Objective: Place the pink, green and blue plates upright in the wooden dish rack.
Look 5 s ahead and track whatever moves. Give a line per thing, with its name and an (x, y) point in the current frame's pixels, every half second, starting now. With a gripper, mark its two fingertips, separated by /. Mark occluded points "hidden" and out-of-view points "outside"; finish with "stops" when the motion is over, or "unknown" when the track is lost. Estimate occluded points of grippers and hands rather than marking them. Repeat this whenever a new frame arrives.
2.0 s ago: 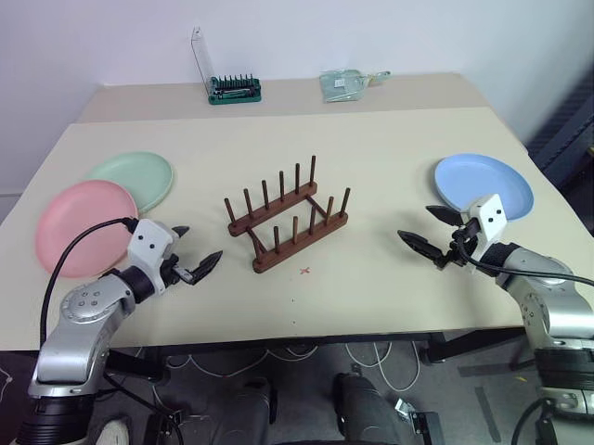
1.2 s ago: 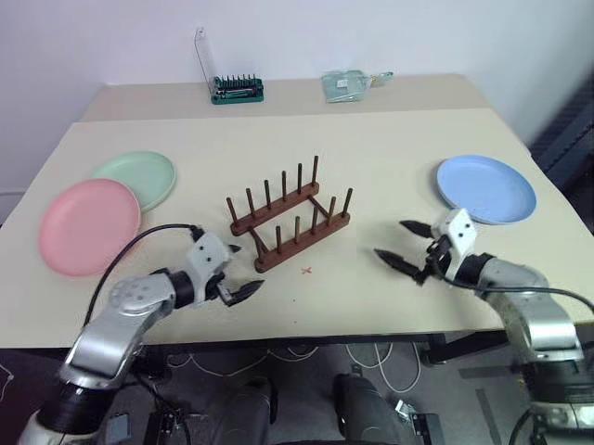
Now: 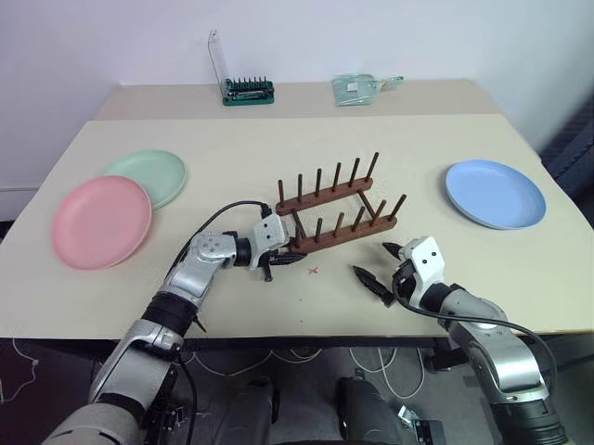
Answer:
wooden dish rack: (338, 210) (326, 212) (329, 205) (331, 196) (322, 195) (327, 196) stops
pink plate: (101, 222) (85, 233) (89, 232) (93, 231) (79, 237) (84, 234) (89, 231) (110, 231) (195, 182) (289, 128) (301, 121)
green plate: (142, 181) (125, 189) (129, 189) (133, 188) (120, 192) (123, 188) (130, 184) (122, 179) stops
blue plate: (496, 194) (477, 188) (480, 190) (482, 191) (471, 185) (477, 188) (483, 192) stops
left gripper: (291, 238)/(307, 255) (278, 227)/(291, 260) (283, 228)/(295, 249) (286, 225)/(297, 235) (247, 225)/(264, 240) (58, 234)/(69, 217) (58, 278)/(67, 264) (64, 260)/(66, 253) (140, 188)/(144, 182) (227, 114)/(233, 110) (234, 95)/(261, 95)
right gripper: (381, 243)/(352, 266) (386, 244)/(369, 255) (380, 232)/(370, 240) (377, 221)/(371, 224) (370, 229)/(366, 233) (338, 229)/(335, 232) (331, 226)/(329, 230) (334, 231)/(330, 234) (319, 201)/(316, 219) (300, 166)/(295, 203) (300, 170)/(303, 175)

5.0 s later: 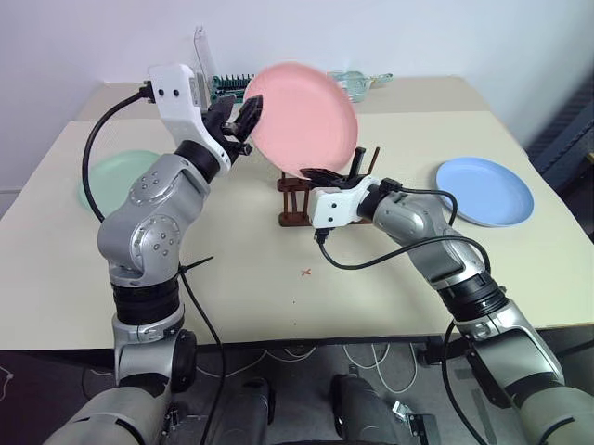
pink plate: (301, 121) (367, 76) (378, 116) (384, 141) (382, 159) stops
green plate: (124, 183) (120, 185) (119, 184) (122, 183) (122, 183) (122, 183) (120, 183) (152, 174) (251, 79) (308, 86) (302, 88)
left gripper: (234, 95)/(261, 95) (155, 104)/(203, 108) (234, 190)/(266, 215) (251, 216)/(279, 247) (231, 203)/(262, 226) (97, 200)/(108, 184) (110, 206)/(120, 194) (110, 201)/(113, 195) (189, 85)/(194, 80) (240, 85)/(246, 82) (212, 63)/(228, 56)
right gripper: (300, 170)/(303, 175) (354, 121)/(345, 127) (371, 132)/(373, 137) (382, 139)/(384, 145) (445, 84)/(407, 89) (326, 126)/(302, 180) (310, 142)/(289, 194) (313, 144)/(291, 195) (291, 134)/(282, 185) (299, 137)/(296, 175) (295, 151)/(299, 160)

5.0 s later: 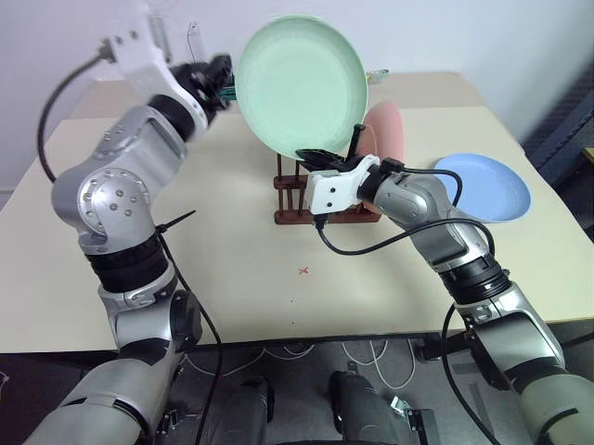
green plate: (302, 88) (304, 32) (334, 115) (332, 133) (333, 159) stops
blue plate: (482, 187) (485, 190) (481, 186) (481, 186) (481, 186) (481, 186) (484, 187) (486, 186) (495, 146) (441, 14) (277, 75)
left gripper: (212, 63)/(228, 56) (139, 134)/(176, 136) (238, 211)/(261, 232) (263, 225)/(283, 250) (266, 228)/(287, 253) (265, 227)/(285, 252) (265, 232)/(285, 257) (267, 232)/(287, 258) (262, 238)/(281, 262) (252, 234)/(272, 257) (230, 229)/(252, 250)
right gripper: (295, 151)/(299, 160) (297, 83)/(282, 92) (324, 121)/(327, 129) (326, 128)/(328, 134) (318, 119)/(316, 123) (360, 107)/(328, 107) (480, 124)/(442, 149) (464, 202)/(446, 224) (463, 159)/(453, 165) (419, 10)/(404, 14) (272, 61)/(275, 69)

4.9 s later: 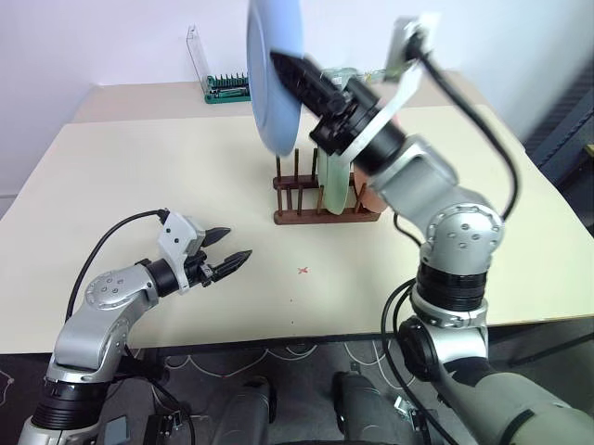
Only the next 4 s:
pink plate: (379, 158) (379, 158) (376, 157) (374, 157) (378, 157) (395, 159) (403, 160) (399, 160) (393, 159)
green plate: (335, 159) (334, 159) (343, 159) (348, 159) (354, 159) (356, 162) (339, 159) stops
blue plate: (275, 63) (288, 124) (288, 149) (284, 159) (290, 159) stops
left gripper: (231, 229)/(252, 250) (227, 230)/(250, 250) (229, 230)/(252, 250) (237, 232)/(259, 254) (252, 236)/(272, 260) (258, 235)/(278, 259) (259, 232)/(279, 255) stops
right gripper: (270, 51)/(273, 59) (281, 103)/(282, 109) (281, 110)/(279, 115) (310, 126)/(308, 131) (383, 165)/(381, 171) (378, 178)/(374, 184) (364, 169)/(361, 173) (414, 155)/(411, 161) (426, 146)/(422, 151)

